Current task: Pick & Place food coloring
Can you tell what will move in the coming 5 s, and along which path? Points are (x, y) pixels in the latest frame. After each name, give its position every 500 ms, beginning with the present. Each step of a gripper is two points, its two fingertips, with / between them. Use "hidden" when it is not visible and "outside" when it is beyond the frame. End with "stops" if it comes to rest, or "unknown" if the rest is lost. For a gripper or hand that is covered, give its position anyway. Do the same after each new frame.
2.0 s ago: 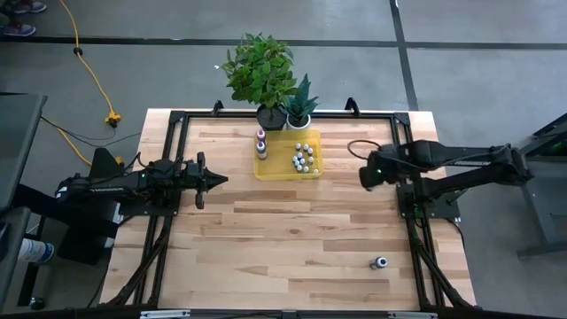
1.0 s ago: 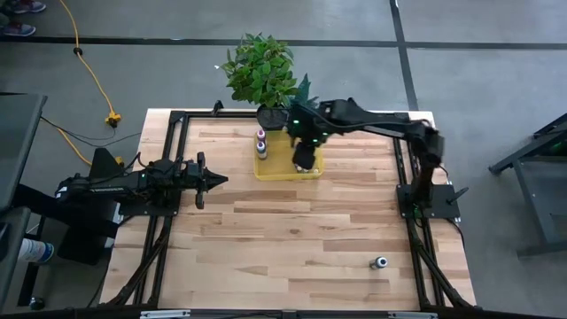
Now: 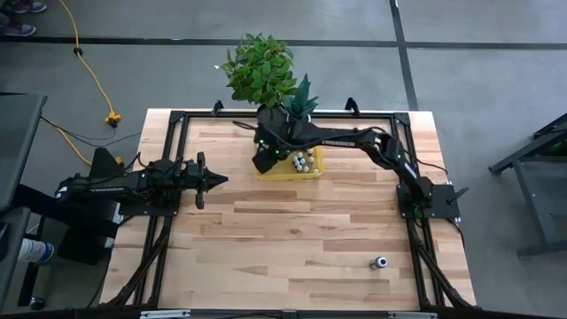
robot's right gripper: (270, 158)/(275, 155) (266, 157)/(271, 155) (271, 162)/(275, 158) (277, 154)/(281, 149) (278, 151)/(282, 147) (277, 148)/(282, 143) (277, 144)/(282, 139) (281, 137)/(287, 132) (300, 147)/(304, 140) (337, 173)/(339, 165) (386, 215)/(385, 207)

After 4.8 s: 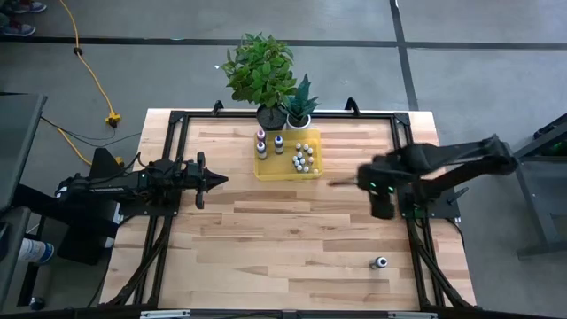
robot's right gripper: (370, 200)/(370, 192) (407, 236)/(403, 228) (404, 260)/(397, 248) (390, 270)/(382, 254) (385, 269)/(378, 253) (385, 270)/(377, 254) (387, 272)/(379, 257) (387, 270)/(381, 260) stops

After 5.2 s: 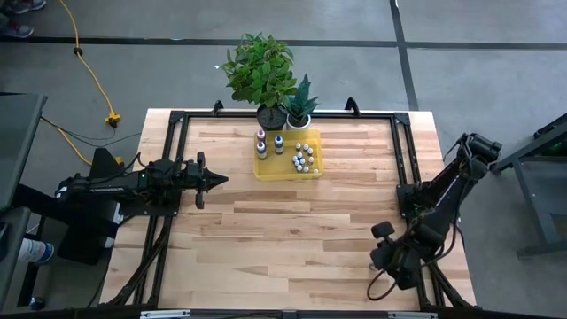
dark food coloring bottle: (377, 264) (368, 246) (337, 212) hidden hidden hidden hidden hidden hidden (273, 156) (273, 156)
robot's right gripper: (383, 267)/(380, 261) (373, 250)/(371, 243) (346, 217)/(345, 209) (310, 171)/(310, 164) (279, 154)/(281, 147) (278, 156)/(280, 150) (273, 155)/(276, 150) (273, 156)/(276, 150) (273, 154)/(280, 143) (280, 162)/(283, 148) (299, 177)/(299, 162)

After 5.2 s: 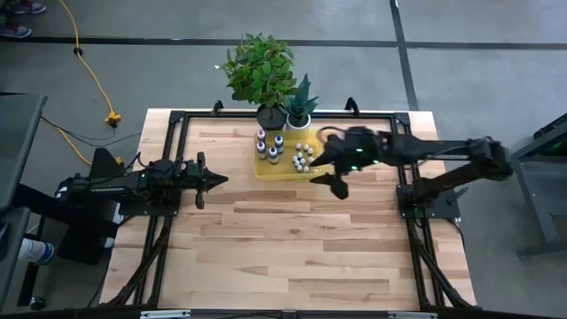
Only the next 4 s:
robot's right gripper: (311, 181)/(310, 167) (337, 179)/(337, 176) (348, 185)/(348, 185) (351, 182)/(351, 182) (347, 187)/(347, 187) (350, 191)/(350, 191) (353, 189)/(353, 189) stops

